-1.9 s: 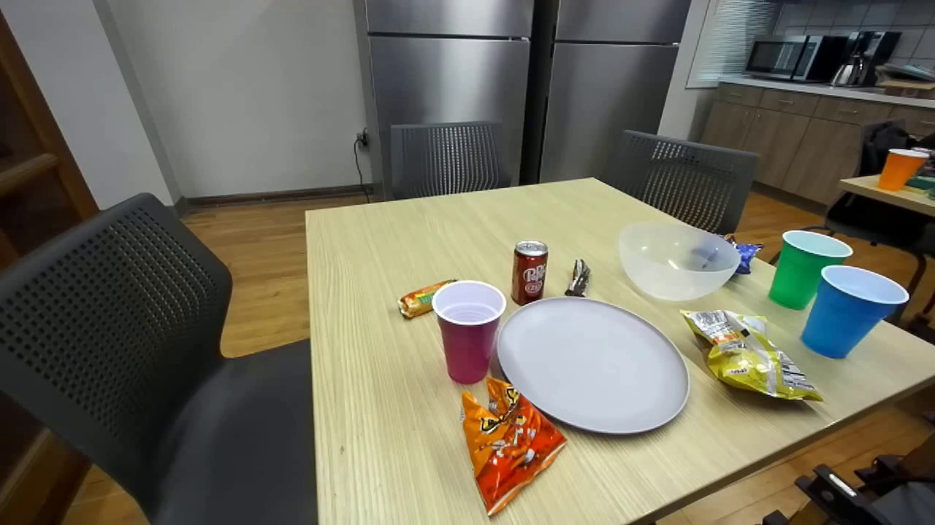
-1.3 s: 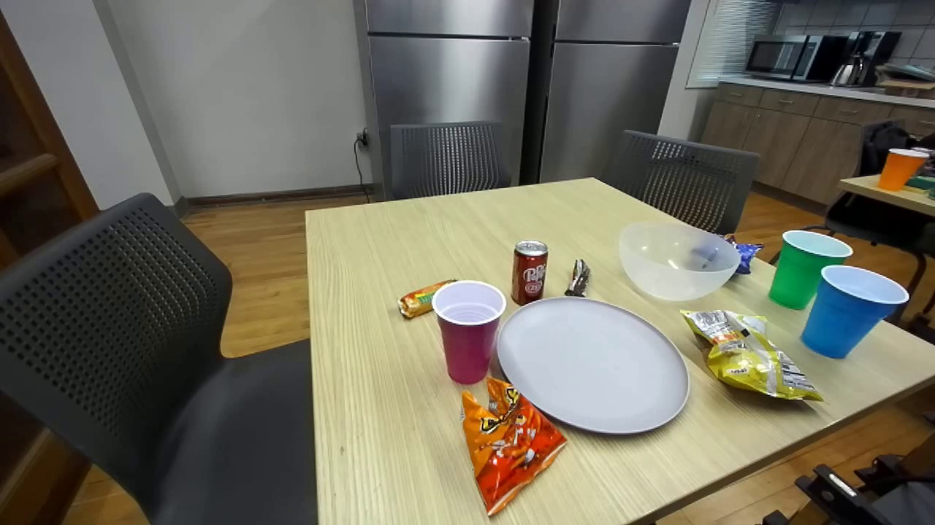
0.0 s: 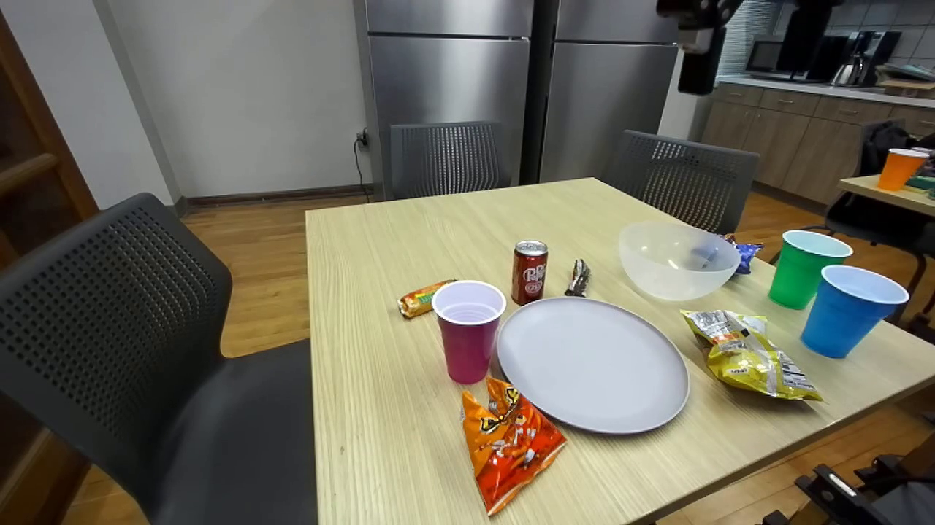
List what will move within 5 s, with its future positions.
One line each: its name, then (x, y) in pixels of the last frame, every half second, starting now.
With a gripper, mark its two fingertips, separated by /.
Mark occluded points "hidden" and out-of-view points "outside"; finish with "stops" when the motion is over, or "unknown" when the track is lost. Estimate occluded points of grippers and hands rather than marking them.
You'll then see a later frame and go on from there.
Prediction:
gripper: (782, 69)/(699, 91) (723, 114)/(646, 134) (687, 150)/(614, 170) (686, 157)/(613, 177) (686, 158)/(613, 178) (662, 178)/(592, 196) (612, 207)/(549, 224) (559, 233)/(498, 250) (538, 252)/(479, 272) (539, 269)/(483, 290) (537, 280)/(482, 302)

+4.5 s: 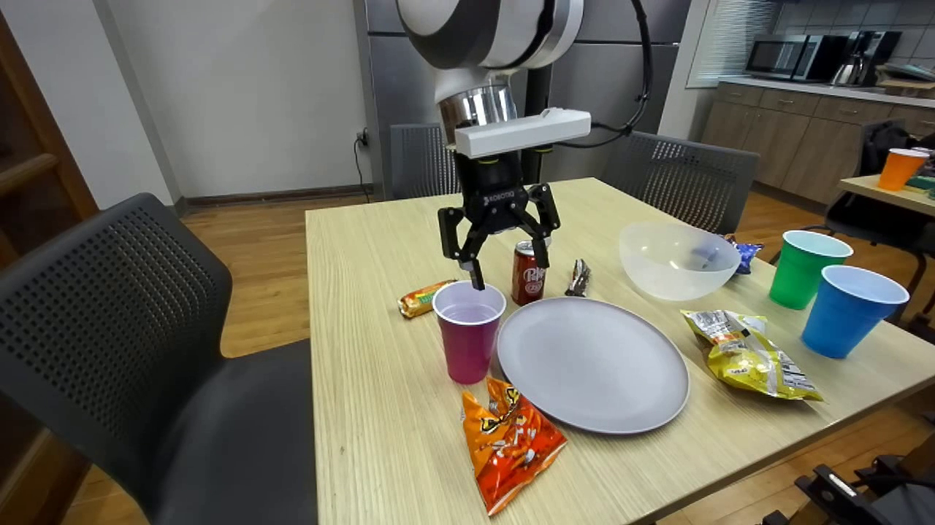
magenta plastic cup: (469, 330) (469, 330) (469, 330) (468, 329) (463, 327) (467, 324) (472, 305) (494, 289) (519, 283) (532, 288) (538, 301)
gripper: (539, 268)/(483, 289) (538, 280)/(482, 302) (532, 285)/(477, 307) (517, 288)/(464, 307) (502, 304)/(467, 317) (491, 313)/(486, 316) (495, 293)/(494, 293) (522, 277)/(521, 278) (545, 275)/(544, 275) (558, 281)/(557, 281) (565, 295)/(563, 295)

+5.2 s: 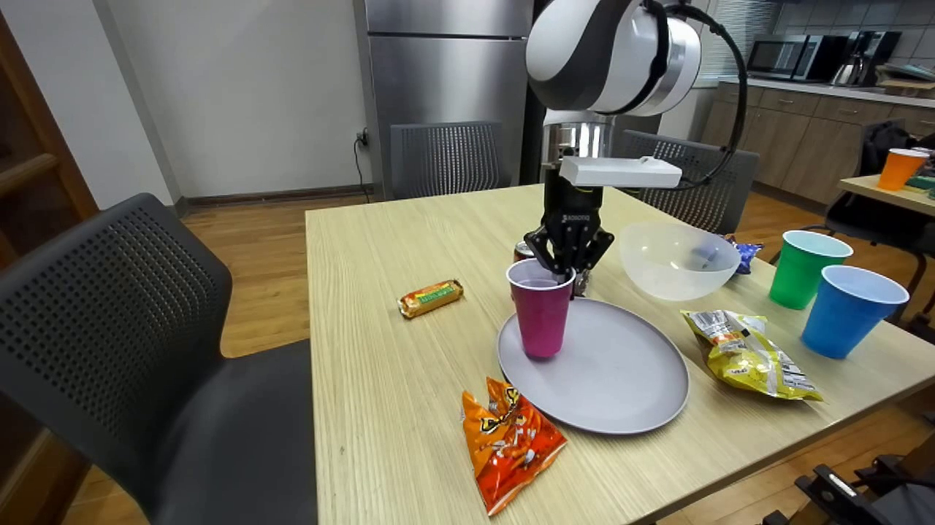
gripper: (566, 300)/(565, 300) (577, 298)/(554, 301) (593, 278)/(541, 285) (596, 261)/(540, 271) (582, 254)/(521, 269) (575, 261)/(512, 277) (575, 261)/(513, 278) (569, 271)/(506, 286) (564, 297)/(497, 311) (557, 317)/(487, 329) (543, 349)/(469, 355)

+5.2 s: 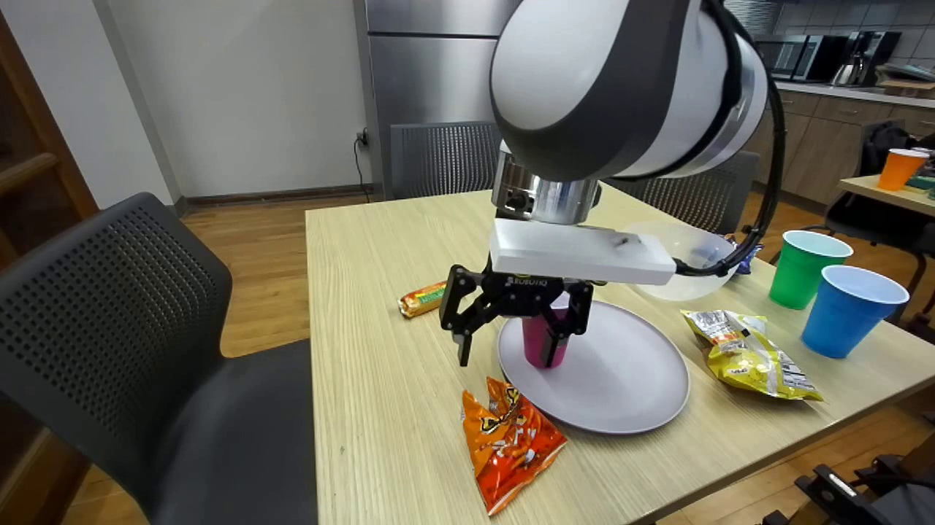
orange Cheetos bag: (508, 442) (508, 442) (508, 442) (508, 442) (508, 442) (508, 442) (508, 447) (505, 452) (475, 425) (459, 354) (459, 279)
gripper: (540, 361)/(466, 363) (544, 390)/(467, 389) (551, 408)/(472, 401) (559, 415)/(481, 403) (563, 416)/(486, 401) (546, 417)/(502, 408) (523, 414)/(522, 414) (512, 422)/(511, 422) (484, 394)/(484, 393) (467, 327)/(466, 327) (465, 250)/(464, 250)

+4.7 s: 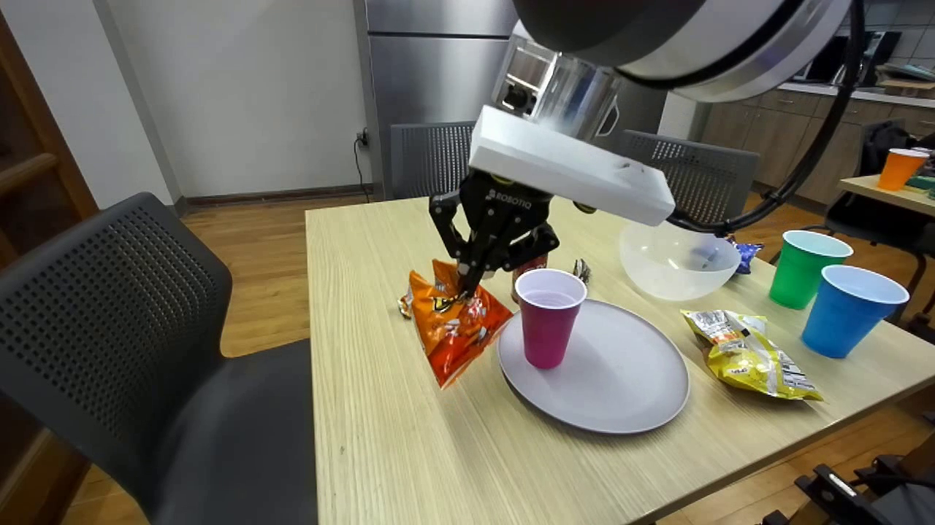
orange Cheetos bag: (454, 318) (464, 244) (500, 203) (544, 180) (586, 169) (624, 161) (662, 155) (688, 164) (687, 179) (680, 196) (676, 214)
gripper: (464, 293)/(464, 293) (473, 217)/(472, 216) (510, 173)/(509, 173) (554, 152)/(553, 152) (598, 144)/(598, 144) (635, 136)/(635, 136) (672, 132)/(672, 132) (702, 143)/(702, 143) (700, 161)/(699, 161) (684, 178)/(684, 178) (678, 199)/(678, 198)

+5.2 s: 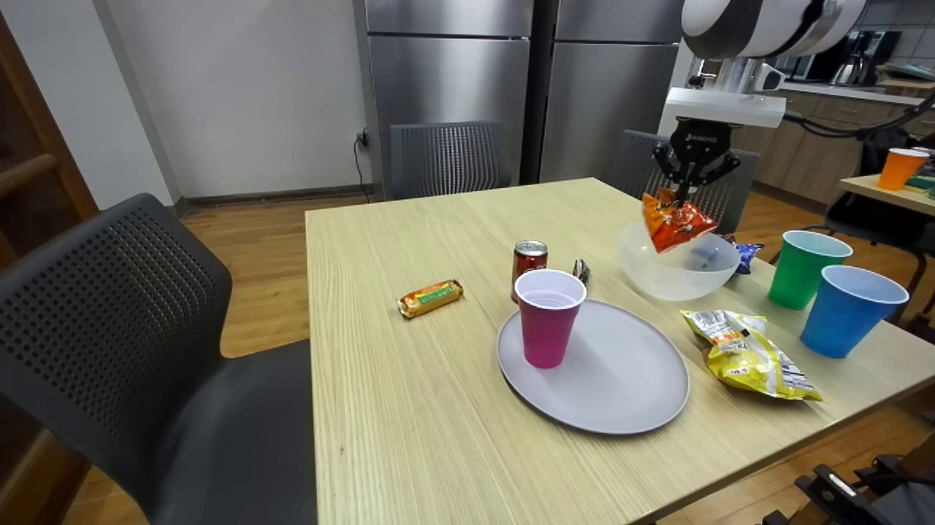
orange Cheetos bag: (675, 222) (674, 236) (673, 245) (673, 253) (672, 260) stops
gripper: (679, 205)/(678, 205) (677, 219)/(677, 219) (676, 231)/(676, 231) (674, 242)/(673, 242) (675, 249)/(675, 249) (689, 245)/(662, 241) (709, 219)/(656, 210) (713, 217)/(659, 209) (713, 219)/(659, 210) (722, 211)/(668, 203) (741, 202)/(688, 192)

